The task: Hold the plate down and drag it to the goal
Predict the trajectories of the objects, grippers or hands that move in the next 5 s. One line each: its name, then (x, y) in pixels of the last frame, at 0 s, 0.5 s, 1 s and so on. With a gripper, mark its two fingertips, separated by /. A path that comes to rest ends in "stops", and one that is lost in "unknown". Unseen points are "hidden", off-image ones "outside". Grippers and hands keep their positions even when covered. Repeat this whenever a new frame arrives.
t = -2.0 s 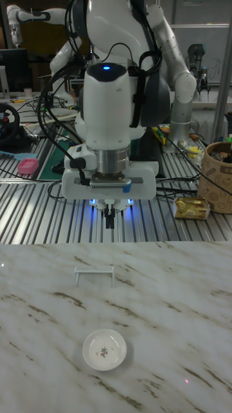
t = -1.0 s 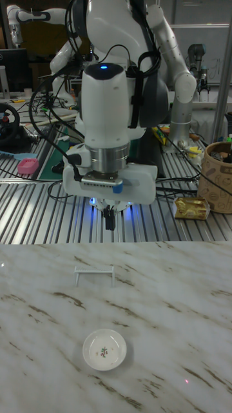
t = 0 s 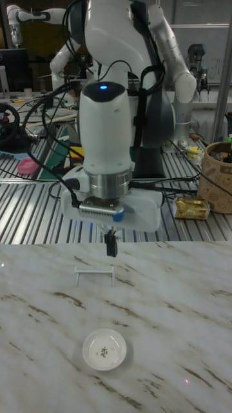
robot gripper: (109, 255)/(114, 257) (107, 266)/(112, 267) (107, 268)/(112, 269) (107, 268)/(112, 269) (109, 287)/(114, 289) (110, 307)/(115, 308) (110, 322)/(115, 324) (110, 333)/(115, 334) (109, 343)/(114, 344) (108, 350)/(113, 351) (105, 352)/(110, 352)

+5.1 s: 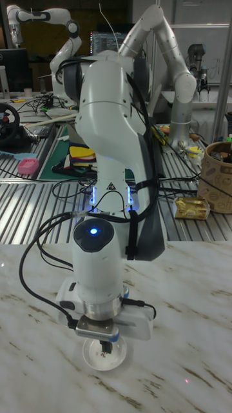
small white plate with floral print: (105, 350) (104, 347) (103, 344) (102, 342) (101, 345) (101, 348) (101, 350) (101, 350) (101, 350) hidden hidden
robot gripper: (104, 352)/(109, 353) (103, 347)/(108, 348) (102, 342)/(107, 343) (102, 338)/(107, 339) (102, 335)/(106, 336) (102, 338)/(107, 339) (101, 346)/(106, 347) (100, 357)/(105, 357) (99, 367)/(104, 368) (99, 373)/(104, 375) (100, 377)/(105, 378)

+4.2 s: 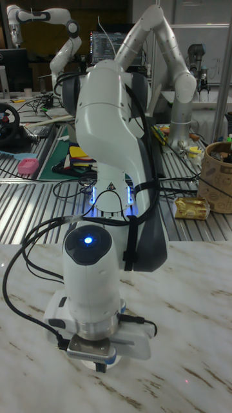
small white plate with floral print: (101, 350) hidden hidden hidden hidden (101, 332) (101, 326) (100, 317) (101, 312) (101, 307) (100, 305)
robot gripper: (98, 371)/(104, 372) (99, 375)/(105, 376) (100, 379)/(105, 380) (101, 381)/(106, 383) (101, 372)/(106, 373) (101, 363)/(106, 364) (101, 353)/(106, 354) (100, 344)/(105, 344) (100, 337)/(104, 338) (101, 332)/(106, 333) (106, 327)/(110, 328)

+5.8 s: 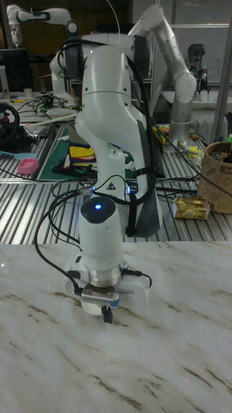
small white plate with floral print: (99, 299) (99, 298) (99, 296) (99, 296) (98, 296) (98, 293) (96, 290) (94, 285) (92, 282) (91, 279) (91, 279)
robot gripper: (105, 322)/(110, 323) (105, 321)/(109, 322) (104, 319)/(109, 320) (104, 319)/(109, 320) (104, 319)/(109, 320) (104, 317)/(109, 318) (104, 313)/(109, 314) (104, 307)/(108, 308) (103, 302)/(107, 303) (102, 298)/(106, 298) (99, 296)/(104, 297)

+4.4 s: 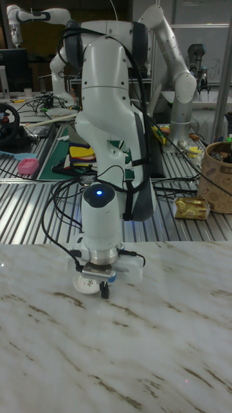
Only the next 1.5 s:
robot gripper: (103, 298)/(107, 299) (100, 296)/(104, 297) (97, 295)/(101, 295) (94, 293)/(99, 294)

